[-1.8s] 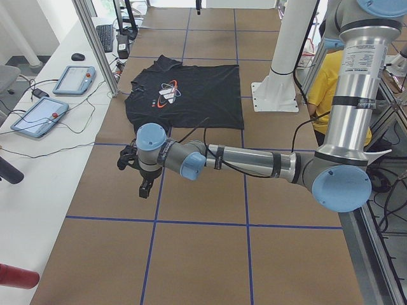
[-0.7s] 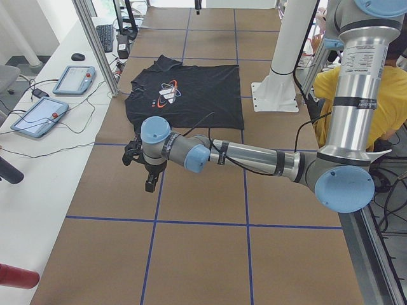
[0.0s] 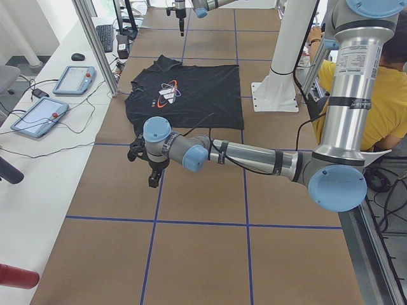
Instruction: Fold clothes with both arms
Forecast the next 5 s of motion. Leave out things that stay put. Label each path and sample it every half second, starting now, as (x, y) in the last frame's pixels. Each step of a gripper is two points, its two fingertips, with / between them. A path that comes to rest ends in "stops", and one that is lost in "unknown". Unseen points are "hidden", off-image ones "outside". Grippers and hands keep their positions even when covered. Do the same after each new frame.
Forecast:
robot's left gripper: (156, 184)/(164, 166) (155, 181)/(164, 163) (152, 177)/(161, 159) (152, 176)/(160, 158) (151, 175)/(160, 157) (152, 172)/(160, 154) (151, 172)/(160, 154) (151, 172)/(160, 154) (148, 160)/(157, 144) (142, 151)/(150, 136) (138, 144)/(146, 132)
robot's right gripper: (183, 35)/(183, 31) (162, 46)/(163, 42) (160, 55)/(160, 50) (160, 58)/(161, 52) (161, 56)/(161, 55) (159, 51)/(159, 51) (160, 62)/(160, 62) (158, 73)/(159, 73) (157, 76)/(159, 74) (172, 64)/(176, 61) (182, 58)/(185, 55)

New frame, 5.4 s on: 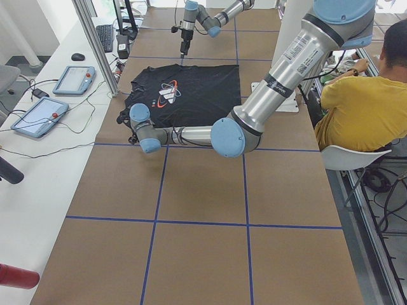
robot's left gripper: (135, 141)/(143, 131) (136, 141)/(143, 133) (138, 142)/(142, 136) (139, 127)/(139, 127) (149, 102)/(149, 102) (149, 101)/(149, 101) (146, 102)/(148, 95) (156, 105)/(160, 91) (159, 104)/(163, 89) (160, 100)/(163, 85) (160, 100)/(163, 85)
robot's right gripper: (182, 58)/(185, 55) (182, 59)/(185, 56) (182, 59)/(185, 56) (182, 59)/(185, 56) (183, 59)/(186, 56) (183, 59)/(186, 56) (182, 60)/(185, 57) (195, 64)/(200, 61) (219, 63)/(224, 60) (231, 67)/(235, 63) (235, 67)/(238, 64)

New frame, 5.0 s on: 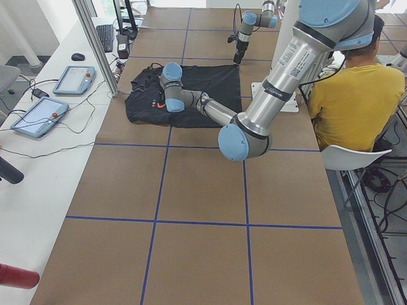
robot's left gripper: (160, 100)/(163, 85) (160, 100)/(163, 85) (160, 100)/(163, 85) (160, 99)/(163, 85) (163, 101)/(165, 85) (181, 108)/(181, 92) (207, 113)/(205, 97) (228, 119)/(223, 104) (240, 126)/(235, 114) (244, 129)/(239, 117) (246, 131)/(241, 120)
robot's right gripper: (234, 67)/(238, 64) (236, 67)/(239, 64) (237, 67)/(239, 65) (238, 66)/(238, 65) (240, 61)/(240, 61) (242, 59)/(242, 59) (242, 57)/(242, 57) stops

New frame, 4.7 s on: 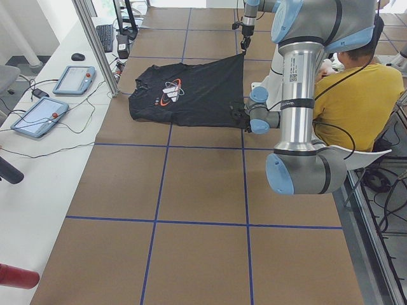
black printed T-shirt: (189, 93) (189, 93) (190, 93) (191, 92) (192, 91) (194, 90) (195, 88) (187, 88) (181, 89) (179, 89) (177, 90)
robot's left gripper: (245, 130)/(240, 119) (246, 131)/(241, 120) (246, 130)/(242, 121) (245, 128)/(243, 123) (244, 121)/(244, 121) (249, 106)/(249, 105) (243, 88)/(243, 87) (211, 85)/(211, 85) (176, 93)/(175, 93) (157, 100)/(157, 100) (150, 103)/(150, 102)
robot's right gripper: (243, 55)/(243, 55) (243, 55)/(243, 55) (243, 55)/(243, 55) (243, 55)/(243, 55) (243, 55)/(244, 55) (248, 47)/(248, 47) (242, 36)/(243, 36) (218, 36)/(218, 36) (190, 36)/(190, 36) (172, 38)/(172, 38) (167, 46)/(167, 46)

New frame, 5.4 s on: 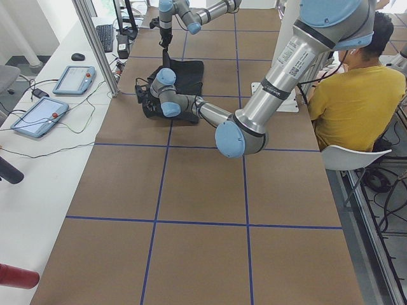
black printed T-shirt: (176, 90) (176, 90) (176, 91) (176, 91) (176, 91) (176, 91) (177, 91) (179, 89) (190, 87) (206, 85) (211, 85)
robot's left gripper: (147, 107)/(147, 106) (145, 115)/(144, 109) (145, 116)/(143, 106) (145, 116)/(143, 106) (145, 115)/(143, 105) (145, 115)/(143, 105) (146, 116)/(144, 106) (146, 117)/(144, 107) (146, 114)/(144, 104) (150, 109)/(148, 98) (162, 109)/(159, 98)
robot's right gripper: (166, 50)/(166, 50) (162, 54)/(165, 52) (165, 53)/(173, 49) (185, 59)/(193, 57) (196, 62)/(203, 60) (202, 65)/(206, 64) (202, 66)/(203, 66) (204, 63)/(204, 63) (220, 58)/(220, 58) (251, 64)/(251, 64) (255, 64)/(259, 62)

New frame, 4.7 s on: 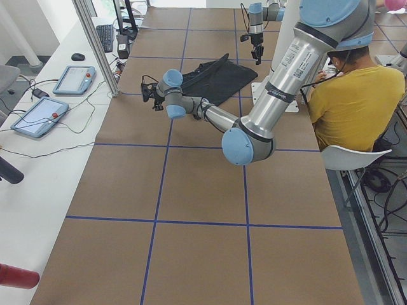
black printed T-shirt: (211, 85) (211, 85) (211, 85) (211, 85) (211, 85) (211, 85) (209, 86) (204, 88) (193, 93) (185, 97) (182, 99)
robot's left gripper: (154, 108)/(152, 98) (170, 109)/(167, 98) (196, 113)/(192, 103) (201, 118)/(198, 108) (201, 120)/(198, 111) (200, 120)/(197, 114) (196, 116)/(196, 116) (185, 115)/(185, 115) (155, 113)/(155, 113) (135, 111)/(135, 111) (130, 110)/(131, 105)
robot's right gripper: (257, 65)/(258, 64) (248, 61)/(253, 59) (233, 56)/(240, 55) (230, 58)/(237, 56) (229, 58)/(236, 56) (228, 57)/(236, 56) (228, 57)/(236, 56) (228, 58)/(236, 56) (227, 57)/(235, 56) (225, 56)/(233, 55) (219, 61)/(227, 60)

